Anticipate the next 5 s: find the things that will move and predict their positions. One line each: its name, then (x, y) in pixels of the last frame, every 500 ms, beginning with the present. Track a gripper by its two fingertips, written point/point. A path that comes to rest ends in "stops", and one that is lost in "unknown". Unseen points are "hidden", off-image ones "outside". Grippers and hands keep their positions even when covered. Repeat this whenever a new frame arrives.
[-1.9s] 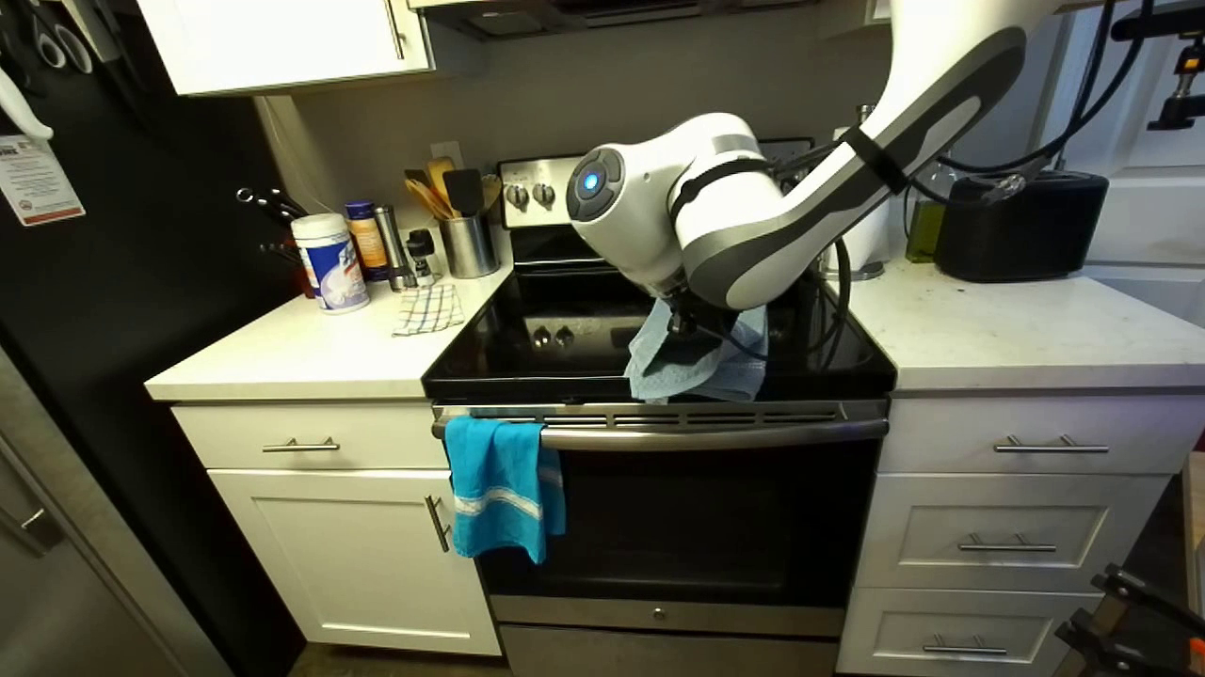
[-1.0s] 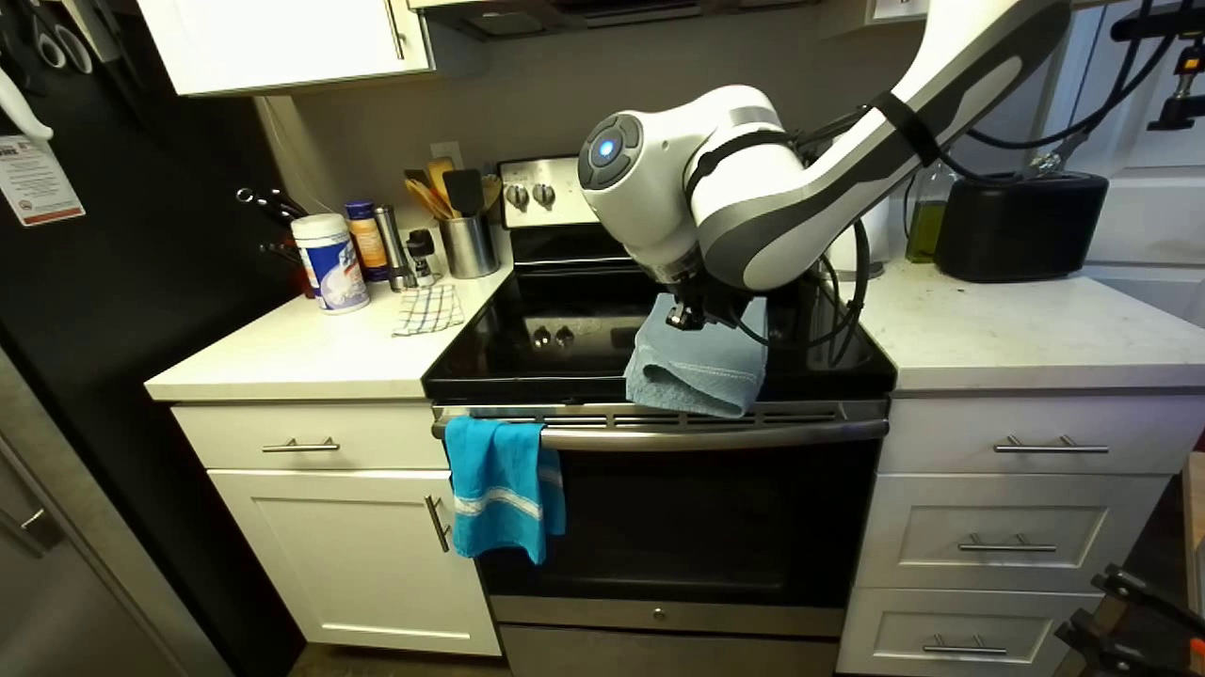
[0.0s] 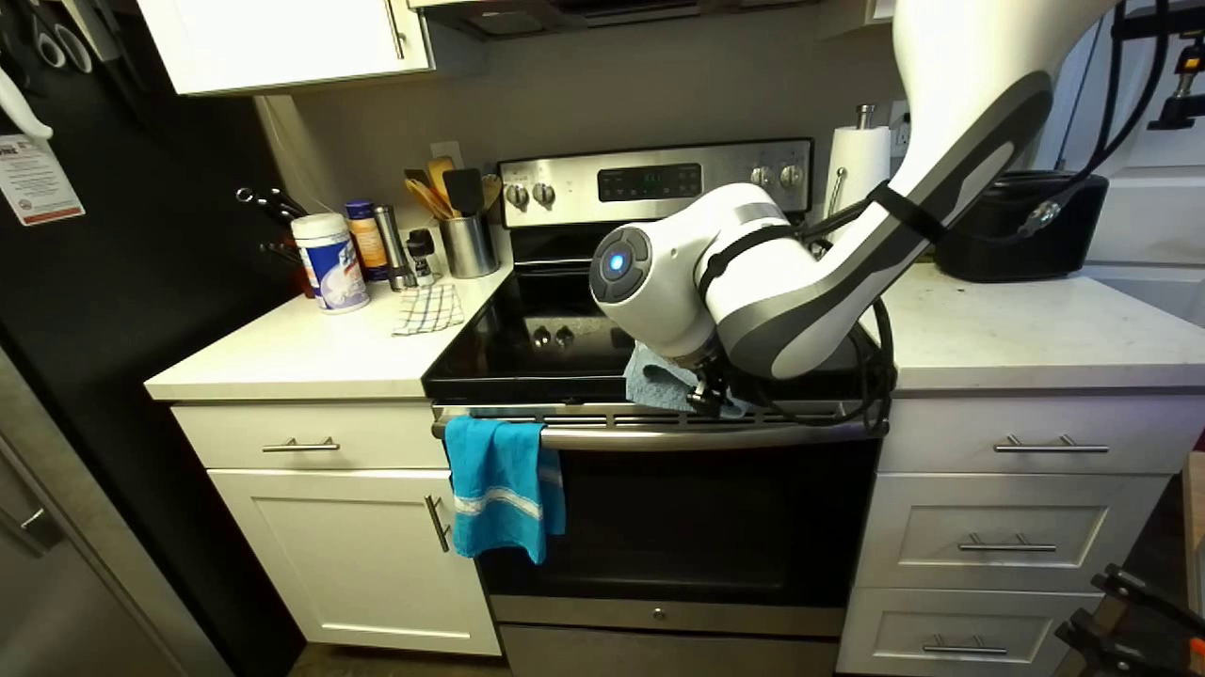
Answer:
gripper: (744, 341)/(725, 397) (756, 354)/(741, 411) (756, 350)/(745, 407) (742, 359)/(731, 415) (733, 370)/(722, 425) (734, 357)/(721, 411) (736, 357)/(724, 410) (733, 367)/(721, 421) (734, 366)/(723, 420) (733, 357)/(721, 410) (726, 345)/(713, 398)

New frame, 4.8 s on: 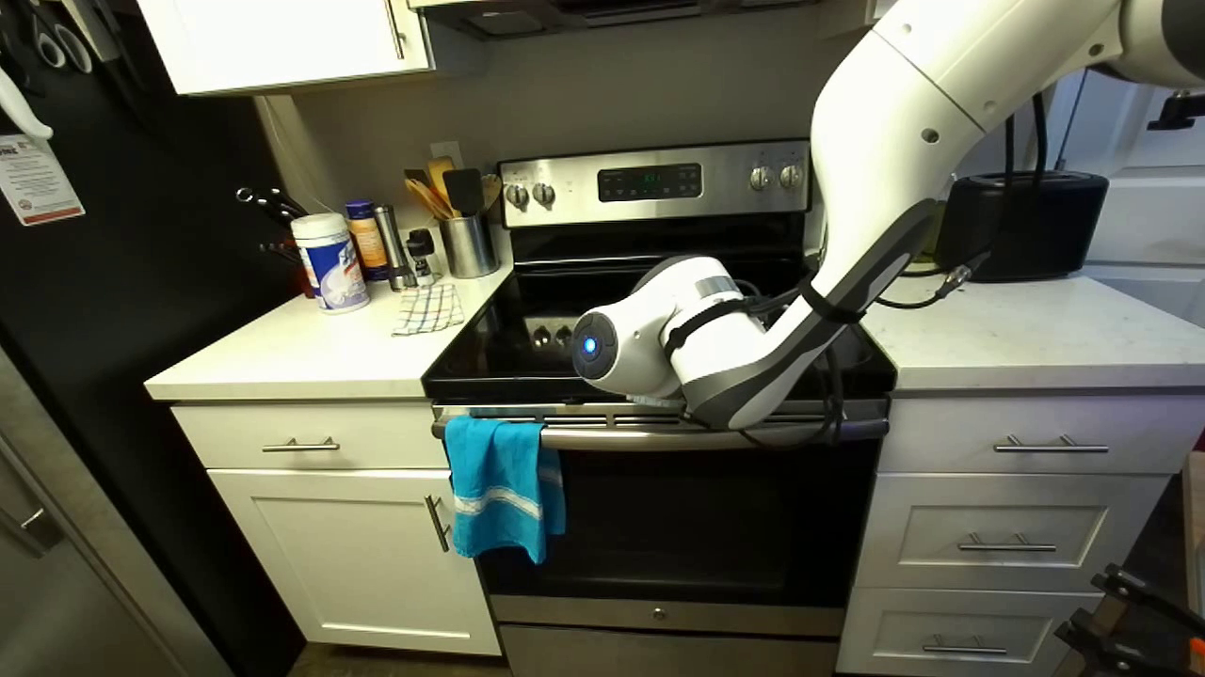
gripper: (730, 350)/(718, 403) (719, 335)/(705, 389) (715, 326)/(700, 380) (720, 351)/(706, 406) (729, 366)/(718, 421) (736, 363)/(725, 416) (740, 355)/(728, 408) (736, 351)/(724, 405) (730, 336)/(717, 390) (729, 325)/(717, 379) (735, 277)/(722, 332)

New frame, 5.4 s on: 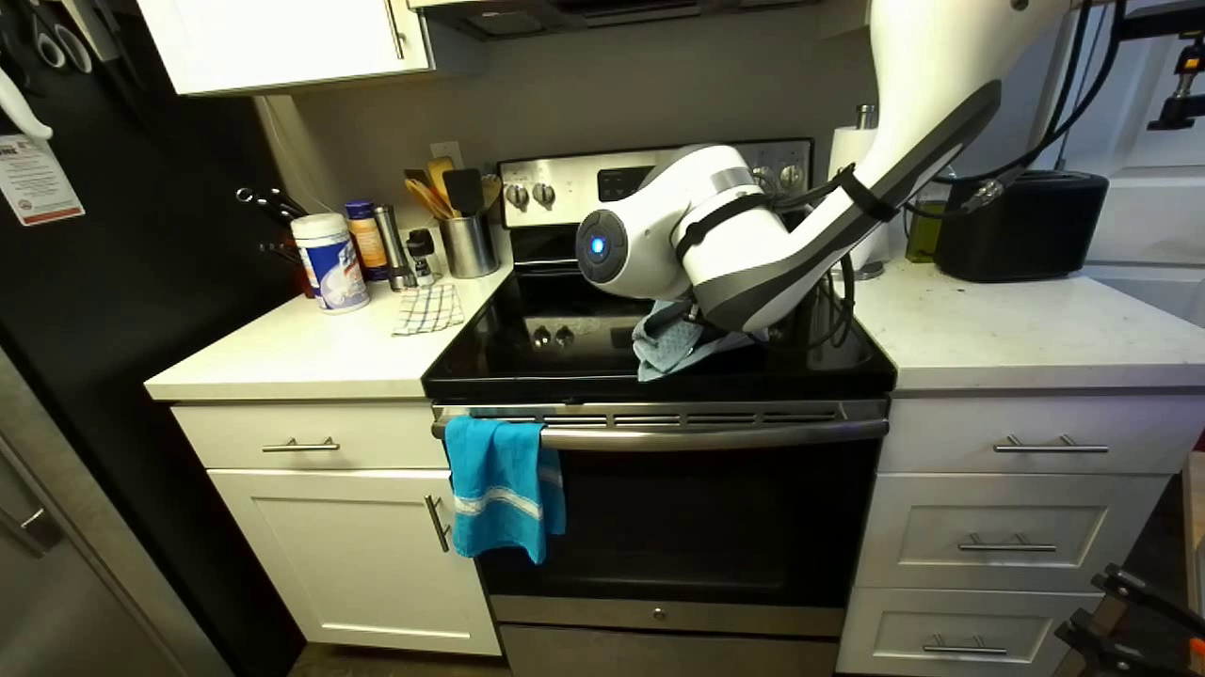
light blue-grey towel: (695, 327) (697, 329) (698, 331) (710, 306) (747, 256) (774, 234) (773, 241) (762, 229) (744, 197) (729, 224) (730, 331)
gripper: (736, 249)/(722, 304) (738, 264)/(728, 298) (735, 282)/(733, 289) (739, 257)/(737, 261) (788, 151)/(784, 155) (811, 115)/(807, 119) (801, 147)/(797, 151) (790, 136)/(785, 139) (776, 103)/(771, 105) (757, 128)/(747, 133) (763, 188)/(725, 208)

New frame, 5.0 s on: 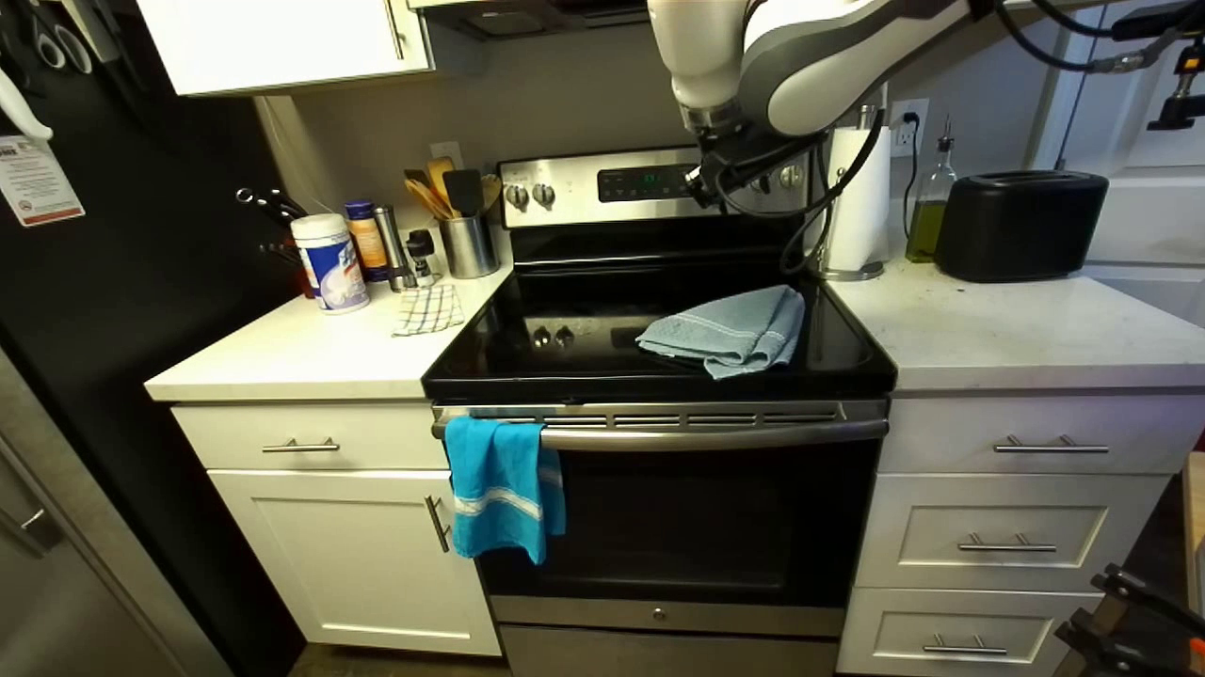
gripper: (763, 188)/(725, 208) (764, 209)/(713, 244) (749, 284)/(708, 326) (744, 306)/(712, 352) (746, 316)/(719, 364) (746, 324)/(721, 371) (751, 309)/(727, 357) (756, 302)/(732, 350) (758, 272)/(735, 321) (767, 194)/(740, 246) (763, 199)/(736, 252)

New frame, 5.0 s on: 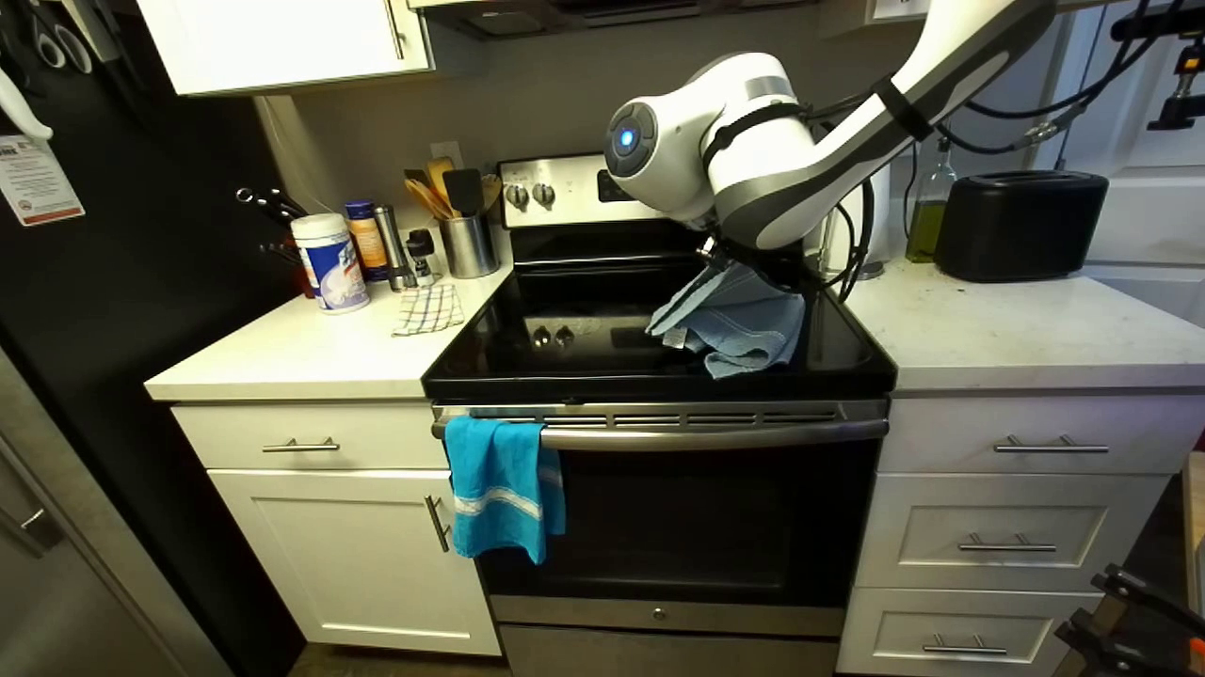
gripper: (763, 199)/(736, 252) (758, 204)/(732, 258) (742, 249)/(719, 303) (738, 297)/(718, 350) (769, 322)/(755, 376) (784, 309)/(771, 364) (784, 316)/(772, 371) (780, 307)/(769, 361) (778, 301)/(767, 355) (773, 314)/(764, 368) (763, 313)/(754, 367)

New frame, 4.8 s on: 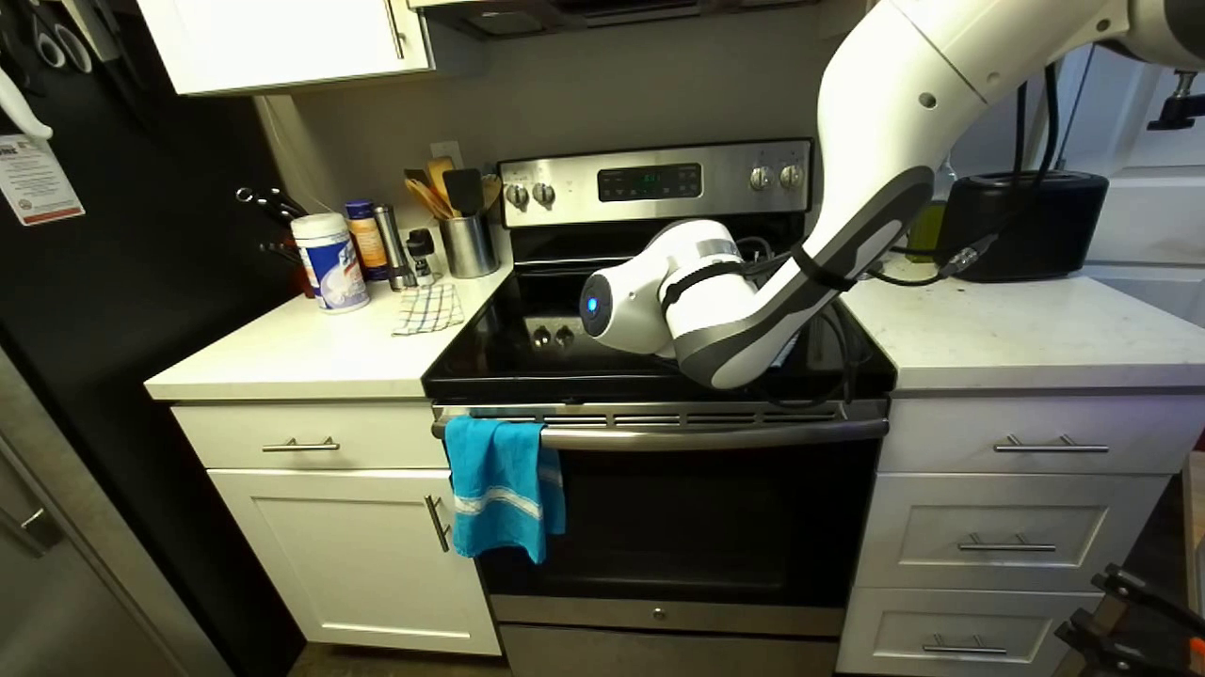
gripper: (767, 315)/(758, 369) (757, 311)/(747, 365) (754, 307)/(742, 361) (754, 305)/(742, 359) (756, 308)/(745, 361) (758, 304)/(746, 357) (760, 296)/(744, 348) (754, 295)/(734, 347) (741, 285)/(718, 335) (730, 300)/(705, 349) (730, 319)/(705, 367)

